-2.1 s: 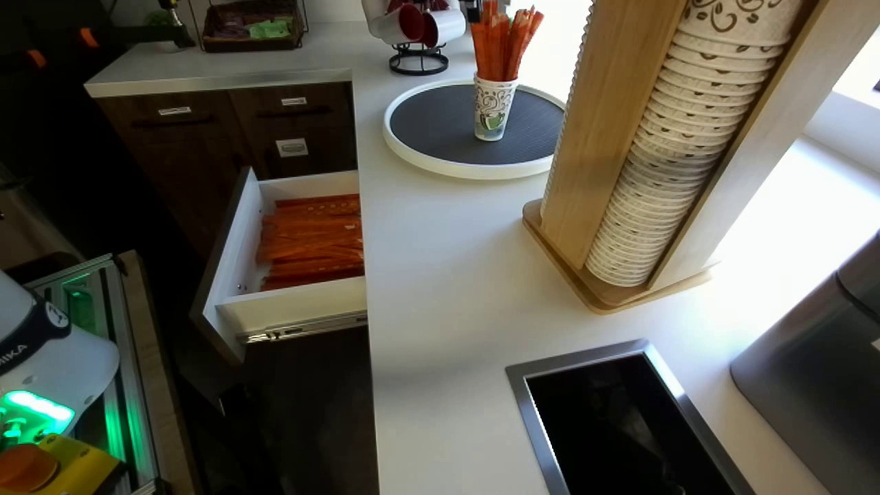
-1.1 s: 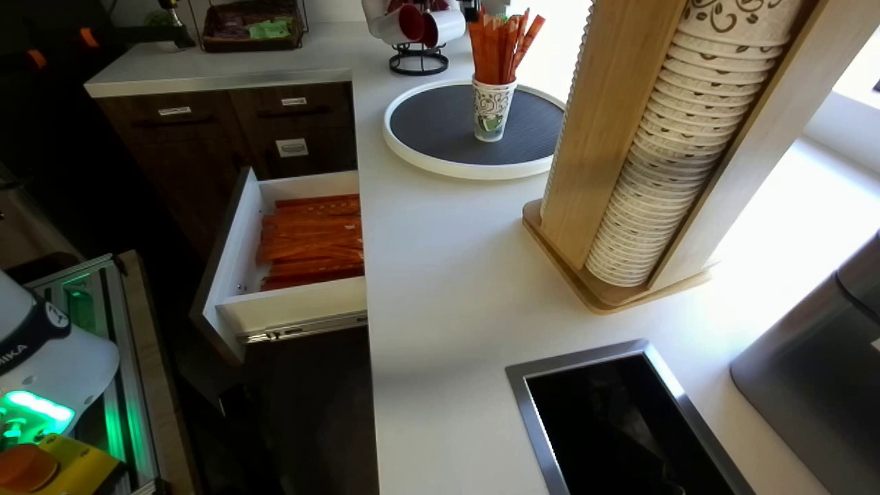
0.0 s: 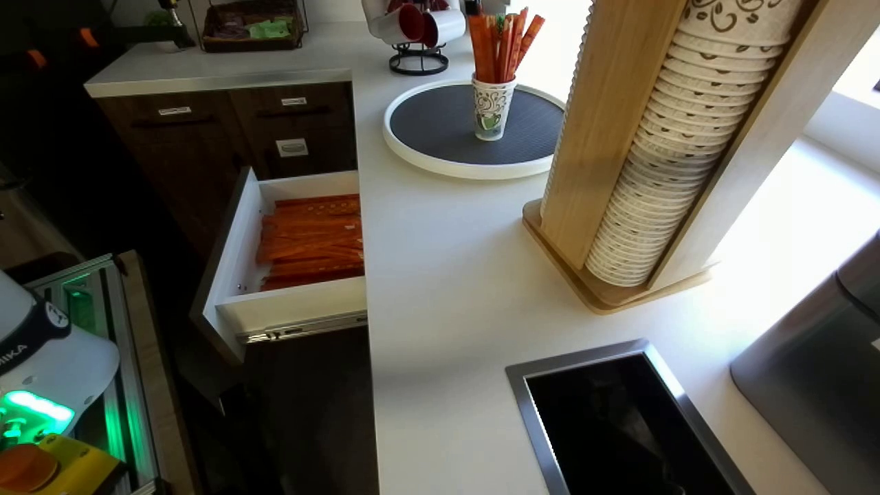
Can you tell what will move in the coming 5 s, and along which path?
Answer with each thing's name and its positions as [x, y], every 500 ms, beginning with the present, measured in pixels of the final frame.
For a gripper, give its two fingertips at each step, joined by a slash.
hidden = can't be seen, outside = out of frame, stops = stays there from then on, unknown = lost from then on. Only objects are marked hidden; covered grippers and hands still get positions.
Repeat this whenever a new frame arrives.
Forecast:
orange wrapped chopsticks: [485, 73] [484, 67] [483, 60] [480, 41] [478, 30] [477, 26] [474, 21] [464, 6] [428, 0] [381, 0] [327, 30]
gripper: [475, 15]/[476, 13] [471, 8]/[472, 6] outside outside outside outside outside outside outside outside outside

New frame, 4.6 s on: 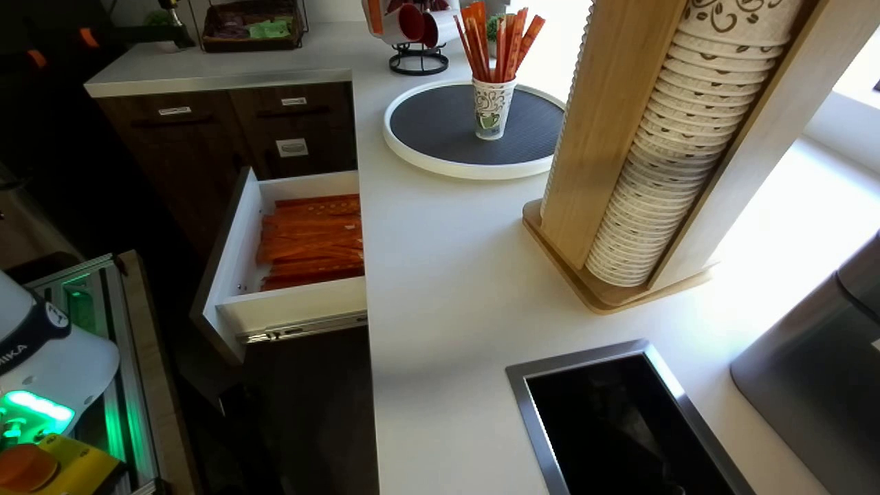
orange wrapped chopsticks: [371, 0] [316, 38] [278, 94] [267, 126] [263, 149] [261, 171] [265, 194] [269, 217] [280, 236] [292, 248] [296, 252]
gripper: outside outside [276, 73]/[279, 72] [276, 71]/[279, 71] [272, 103]/[276, 103] [280, 146]/[283, 146] [282, 170]/[286, 170] [284, 185]/[288, 185] [290, 198]/[303, 199] [294, 181]/[335, 181] [269, 125]/[319, 122]

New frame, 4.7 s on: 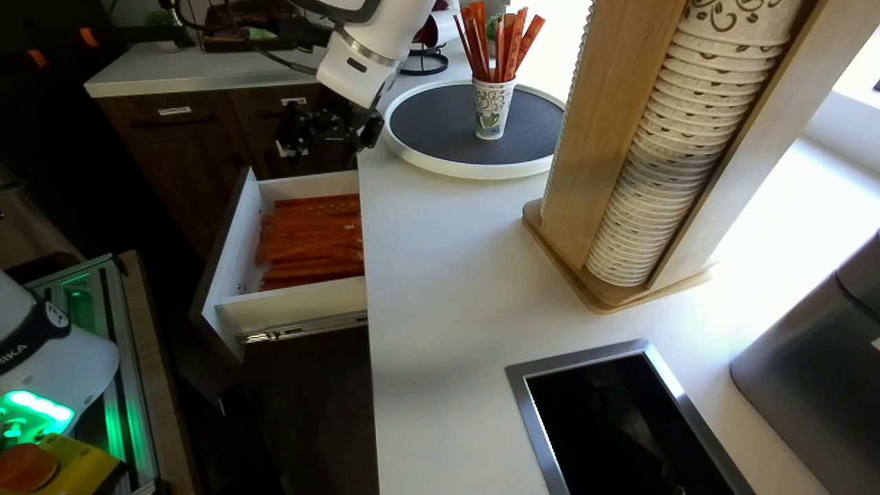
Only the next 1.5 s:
gripper: [293, 168]/[342, 166] [236, 85]/[292, 89] outside unknown

